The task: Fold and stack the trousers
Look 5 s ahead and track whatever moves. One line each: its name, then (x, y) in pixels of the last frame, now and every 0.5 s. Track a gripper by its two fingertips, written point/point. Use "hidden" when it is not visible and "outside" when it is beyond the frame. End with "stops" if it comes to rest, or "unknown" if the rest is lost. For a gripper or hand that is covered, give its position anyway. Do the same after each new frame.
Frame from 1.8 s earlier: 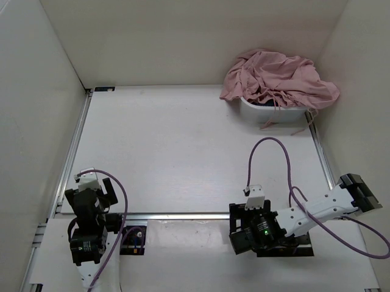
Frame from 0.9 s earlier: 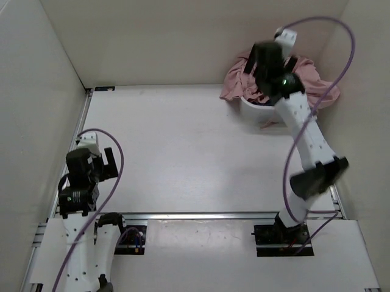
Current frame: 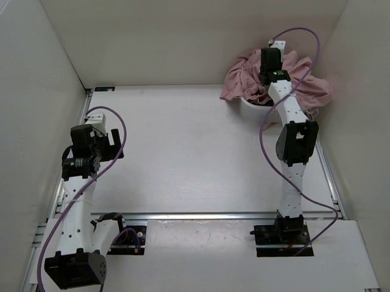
pink trousers: (277, 80) (175, 82) (161, 133) (185, 156) (191, 162) (187, 158) (207, 150) (216, 149) (216, 151) (214, 151) (213, 153)
robot's left gripper: (100, 151)/(121, 148) (77, 142)/(101, 136) (66, 133)/(93, 127) (99, 156)/(119, 153) (121, 175)/(138, 175) (117, 173)/(117, 173) (77, 148)/(77, 148) (85, 155)/(96, 152) (98, 172)/(116, 169) (106, 159)/(115, 158) (104, 120)/(104, 120)
robot's right gripper: (274, 77)/(274, 77) (166, 40)/(166, 40) (211, 87)/(211, 87) (208, 121)/(227, 119) (213, 185)/(232, 186) (221, 179)/(221, 179) (281, 121)/(281, 121) (268, 118)/(288, 121) (272, 165)/(288, 177) (285, 176)/(286, 177) (286, 176)/(286, 176)

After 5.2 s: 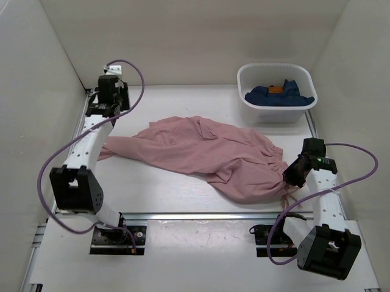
pink trousers: (213, 155) (212, 156) (211, 157) (219, 155) (229, 152) (229, 152) (227, 148) (213, 146) (205, 163) (203, 166) (203, 167)
robot's left gripper: (111, 104)/(123, 103) (88, 145)/(105, 139) (102, 149)/(102, 149) (188, 67)/(189, 67) (171, 91)/(188, 96) (160, 149)/(176, 154) (152, 140)/(152, 140) (78, 166)/(78, 166) (76, 198)/(78, 197) (62, 190)/(78, 180) (78, 184)/(94, 174)
robot's right gripper: (285, 180)/(285, 180) (282, 185)/(282, 185) (281, 185)/(281, 185) (273, 194)/(273, 194) (274, 188)/(274, 188) (275, 188)/(275, 188) (279, 175)/(279, 175) (300, 140)/(300, 140) (289, 175)/(291, 178) (287, 172)/(300, 187) (287, 188)/(289, 191)

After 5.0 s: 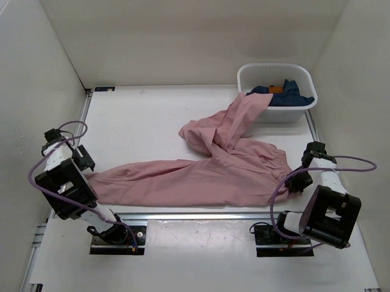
pink trousers: (203, 167) (201, 166) (202, 168) (202, 168) (202, 168) (200, 169) (199, 169) (199, 169) (199, 169) (198, 169) (191, 172)
robot's left gripper: (74, 181)/(91, 171) (82, 180)/(82, 180) (69, 174)/(80, 166) (69, 175)/(83, 165) (81, 172)/(81, 171) (75, 168)/(75, 168) (68, 173)/(80, 165) (124, 126)/(143, 126) (206, 126)/(221, 137) (200, 142)/(200, 142) (155, 154)/(171, 159)
robot's right gripper: (287, 188)/(289, 191) (291, 190)/(291, 190) (291, 193)/(293, 196) (291, 178)/(301, 191) (272, 186)/(276, 190) (278, 197)/(278, 197) (276, 192)/(287, 204) (276, 167)/(290, 179) (271, 176)/(285, 188) (274, 180)/(284, 189) (276, 181)/(282, 185)

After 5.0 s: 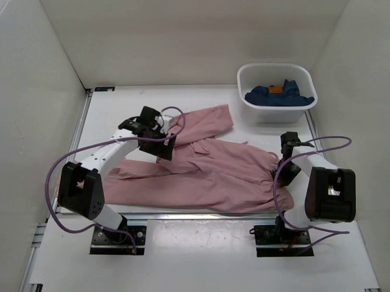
pink trousers: (191, 172) (190, 173) (190, 173) (187, 171) (184, 174) (184, 176) (184, 176) (184, 176) (183, 172) (186, 178) (186, 179)
robot's left gripper: (155, 154)/(171, 159) (186, 118)/(201, 124) (200, 134)/(200, 134) (136, 92)/(136, 92) (100, 163)/(105, 161) (77, 157)/(91, 149) (88, 150)/(105, 143) (95, 146)/(95, 146) (82, 128)/(82, 128) (69, 156)/(79, 150) (76, 174)/(85, 167)
robot's right gripper: (276, 181)/(282, 185) (274, 179)/(281, 183) (274, 179)/(281, 183) (274, 179)/(281, 184) (277, 179)/(285, 184) (289, 156)/(302, 165) (270, 147)/(283, 157) (276, 157)/(276, 157) (296, 147)/(296, 147) (297, 150)/(297, 150) (293, 157)/(293, 157)

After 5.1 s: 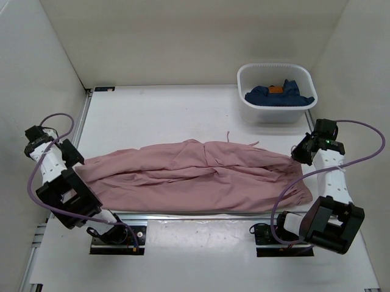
pink trousers: (186, 179) (186, 179) (186, 179) (186, 176) (185, 185) (195, 172) (195, 170) stops
robot's left gripper: (70, 173)/(83, 163) (76, 174)/(90, 163) (83, 161)/(83, 161) (60, 159)/(60, 159) (75, 166)/(75, 166) (85, 143)/(85, 143) (91, 136)/(94, 135) (78, 163)/(95, 154) (98, 197)/(106, 191) (88, 182)/(102, 173) (107, 187)/(107, 187)
robot's right gripper: (294, 157)/(294, 157) (294, 161)/(294, 161) (295, 157)/(295, 157) (315, 159)/(315, 159) (312, 168)/(312, 168) (310, 143)/(310, 143) (306, 131)/(313, 136) (301, 128)/(316, 139) (264, 173)/(279, 182) (260, 181)/(276, 187) (223, 177)/(240, 175)

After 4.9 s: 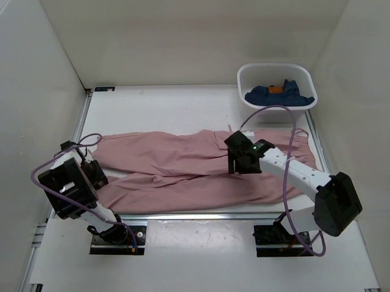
pink trousers: (195, 170) (194, 165) (191, 164) (191, 164) (191, 164) (190, 165) (186, 169) stops
robot's left gripper: (103, 189)/(109, 185) (96, 170)/(96, 170) (83, 165)/(88, 160) (70, 177)/(83, 165) (87, 208)/(101, 193) (91, 198)/(91, 198) (70, 199)/(76, 192) (89, 183)/(106, 175) (84, 138)/(102, 133) (89, 127)/(105, 123) (99, 126)/(99, 126)
robot's right gripper: (234, 171)/(251, 171) (228, 188)/(228, 188) (223, 185)/(223, 185) (214, 161)/(232, 161) (298, 175)/(310, 191) (299, 194)/(300, 194) (295, 200)/(298, 208) (304, 158)/(315, 174) (288, 144)/(299, 157) (284, 145)/(294, 155) (291, 153)/(291, 153)

